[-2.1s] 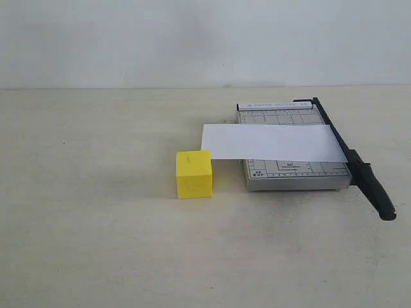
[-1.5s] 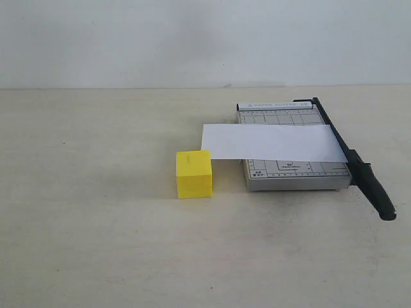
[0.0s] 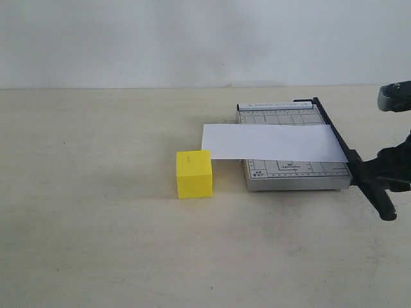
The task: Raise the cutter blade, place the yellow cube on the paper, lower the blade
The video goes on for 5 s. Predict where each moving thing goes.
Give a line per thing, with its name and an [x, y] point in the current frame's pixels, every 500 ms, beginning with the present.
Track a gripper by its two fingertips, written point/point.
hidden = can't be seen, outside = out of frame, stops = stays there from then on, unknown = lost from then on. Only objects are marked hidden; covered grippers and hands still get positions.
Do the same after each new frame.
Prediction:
black cutter blade with handle: [358, 166] [358, 166] [358, 166] [359, 161] [363, 143] [364, 139] stops
robot's right gripper: [395, 170]/outside [384, 189]/outside [378, 196]/[405, 193] [384, 192]/[399, 191] [395, 150]/[410, 149] [376, 149]/[405, 143] [381, 86]/outside outside outside outside outside

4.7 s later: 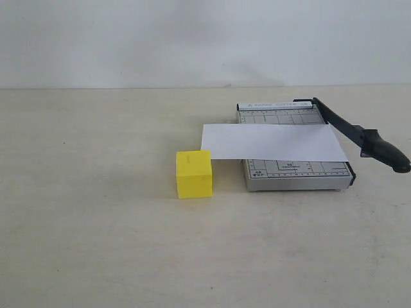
white paper strip: [271, 142] [271, 142] [271, 142] [271, 142] [271, 142] [271, 142] [271, 142] [271, 142] [271, 142] [274, 142] [281, 142]
robot's left gripper: outside outside outside outside outside [130, 104]/[133, 105] [244, 134]/[246, 135] [293, 128]/[295, 130] [283, 137]/[285, 139] [278, 139]/[279, 141] [278, 148]/[279, 150]

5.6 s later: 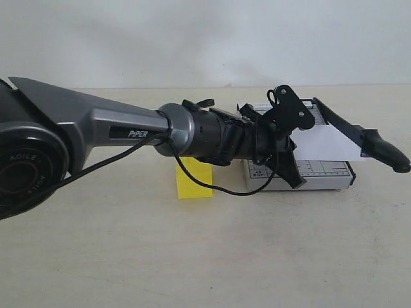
robot's left gripper: [293, 150]/[295, 152] [296, 146]/[297, 148] [293, 112]/[307, 126] [242, 95]/[271, 113] [193, 122]/[227, 131] [183, 139]/[221, 143] [176, 141]/[224, 139] [168, 151]/[221, 153] [161, 149]/[212, 153] [168, 155]/[218, 162] [177, 159]/[225, 167]

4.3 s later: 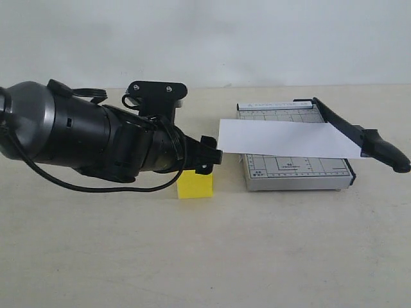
yellow cube: [194, 174] [193, 174] [192, 173] [205, 164] [236, 140] [268, 117] [279, 111] [277, 118] [275, 124] stops
robot's left gripper: [160, 149]/[211, 156] [177, 152]/[226, 159] [171, 160]/[220, 168] [179, 166]/[213, 172] [225, 106]/[261, 111] [262, 87]/[297, 99] [265, 118]/[297, 132] [269, 119]/[301, 133] [263, 119]/[294, 133] stops

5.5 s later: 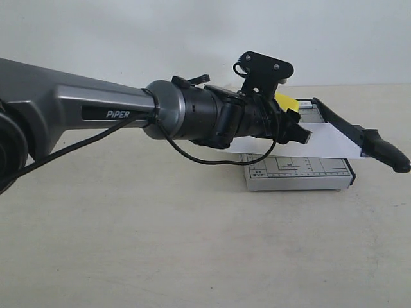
yellow cube: [277, 116] [277, 117] [277, 117] [278, 122] [277, 128] stops
robot's left gripper: [264, 111]/[296, 125] [264, 112]/[296, 126] [264, 112]/[296, 126] [266, 114]/[297, 127] [265, 121]/[298, 134] [261, 117]/[301, 132] [267, 90]/[309, 106] [283, 59]/[305, 65] [248, 59]/[251, 60] [126, 108]/[129, 110] [15, 203]/[17, 205]

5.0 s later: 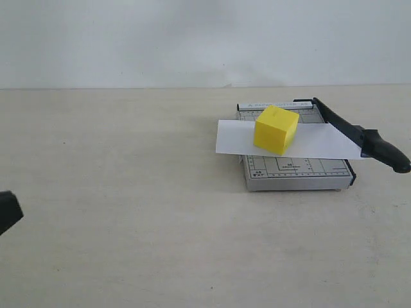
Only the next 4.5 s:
black cutter blade with handle: [364, 139] [364, 139] [364, 139] [364, 139] [364, 139] [364, 139] [363, 143] [361, 154] [358, 163] [358, 166]
robot's left gripper: [15, 203]/[17, 205] outside outside outside outside outside stops
robot's right gripper: outside outside outside outside [399, 125]/outside [393, 147]/outside [395, 150]/[410, 151] [391, 178]/[405, 179] [391, 189]/[405, 190] [388, 197]/[403, 198]

